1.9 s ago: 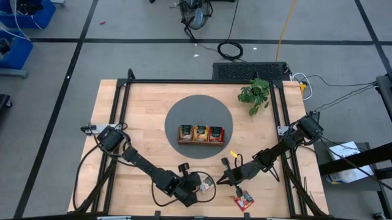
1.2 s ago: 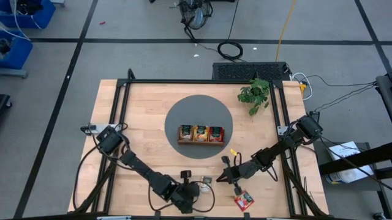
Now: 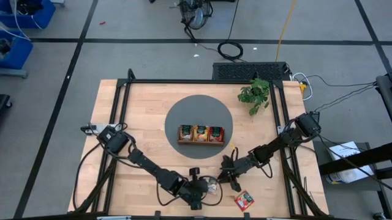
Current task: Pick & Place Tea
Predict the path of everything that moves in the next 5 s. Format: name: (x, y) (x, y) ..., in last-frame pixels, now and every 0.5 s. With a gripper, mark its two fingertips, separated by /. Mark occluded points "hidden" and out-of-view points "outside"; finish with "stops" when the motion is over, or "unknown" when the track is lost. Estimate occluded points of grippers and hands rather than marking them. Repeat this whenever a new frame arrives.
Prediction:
white tea packet: (211, 186) (212, 186) (214, 185) (216, 184) (217, 183) (217, 182) (217, 181) (208, 170) (187, 131) stops
robot's left gripper: (204, 188)/(204, 189) (205, 187)/(205, 188) (205, 187)/(205, 188) (207, 187)/(207, 188) (209, 185)/(209, 186) (211, 183)/(211, 184) (209, 187)/(209, 188) (187, 201)/(187, 202) (179, 204)/(180, 205) (179, 201)/(179, 202) (179, 200)/(179, 201)
robot's right gripper: (217, 182)/(217, 180) (220, 186)/(220, 184) (220, 176)/(220, 174) (226, 182)/(226, 179) (224, 181)/(224, 177) (221, 181)/(221, 179) (222, 180)/(222, 179) (213, 170)/(213, 170) (196, 136)/(196, 136) (188, 129)/(188, 129) (191, 127)/(191, 127)

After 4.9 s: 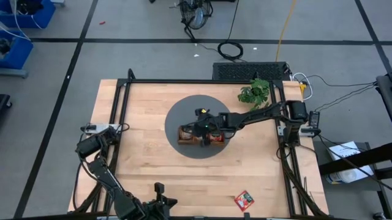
robot's left gripper: (178, 200)/(178, 201) (181, 196)/(181, 197) (181, 197)/(181, 198) (181, 188)/(181, 189) (189, 156)/(189, 157) (187, 141)/(187, 141) (187, 133)/(188, 134) (187, 130)/(187, 130) (194, 135)/(194, 135) (189, 119)/(190, 119) (190, 121)/(190, 121)
robot's right gripper: (190, 129)/(190, 129) (190, 132)/(190, 132) (190, 133)/(190, 129) (199, 134)/(199, 131) (229, 156)/(229, 156) (238, 152)/(238, 152) (239, 154)/(239, 154) (239, 154)/(239, 154) (240, 155)/(240, 155) (243, 163)/(243, 163) (244, 165)/(244, 165)

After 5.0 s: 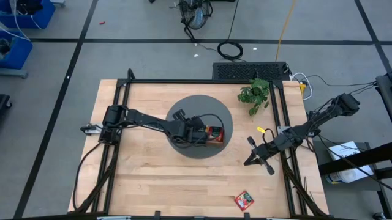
red tea packet: (244, 200) (244, 200) (244, 200) (244, 200) (239, 195) (231, 186) (225, 180) stops
robot's left gripper: (190, 121)/(190, 121) (203, 143)/(203, 143) (208, 188)/(208, 189) (210, 182)/(210, 184) (212, 182)/(212, 182) (212, 182)/(212, 183) (212, 187)/(212, 187) (219, 190)/(219, 191) (222, 188)/(222, 188) (222, 186)/(222, 186) (222, 183)/(222, 184)
robot's right gripper: (244, 165)/(244, 165) (244, 165)/(244, 165) (249, 178)/(249, 178) (259, 207)/(259, 207) (248, 200)/(248, 200) (237, 188)/(237, 188) (228, 176)/(228, 176) (230, 175)/(230, 175) (232, 176)/(232, 175) stops

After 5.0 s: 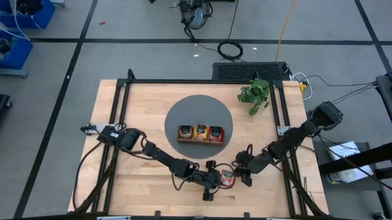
red tea packet: (227, 178) (229, 177) (230, 177) (229, 176) (221, 153) (216, 137) stops
robot's left gripper: (222, 183)/(222, 184) (223, 182)/(223, 182) (224, 181)/(224, 181) (217, 181)/(216, 186) (202, 187)/(201, 193) (200, 186)/(199, 192) (200, 186)/(199, 192) (200, 186)/(199, 192) (200, 182)/(199, 188) (193, 167)/(192, 173) (169, 145)/(169, 145)
robot's right gripper: (232, 176)/(233, 173) (234, 175)/(234, 173) (233, 175)/(233, 173) (233, 175)/(233, 175) (227, 156)/(227, 156) (219, 135)/(219, 135) (218, 137)/(218, 137) (218, 139)/(219, 137) (221, 138)/(221, 134) (232, 147)/(232, 146) (243, 140)/(243, 140)

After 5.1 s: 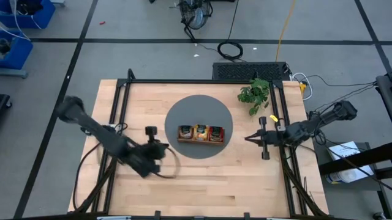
robot's left gripper: (169, 143)/(169, 144) (157, 134)/(157, 134) (156, 132)/(156, 132) (156, 132)/(156, 132) (156, 137)/(156, 137) stops
robot's right gripper: (245, 138)/(245, 138) (254, 137)/(254, 137) (249, 135)/(249, 135) stops

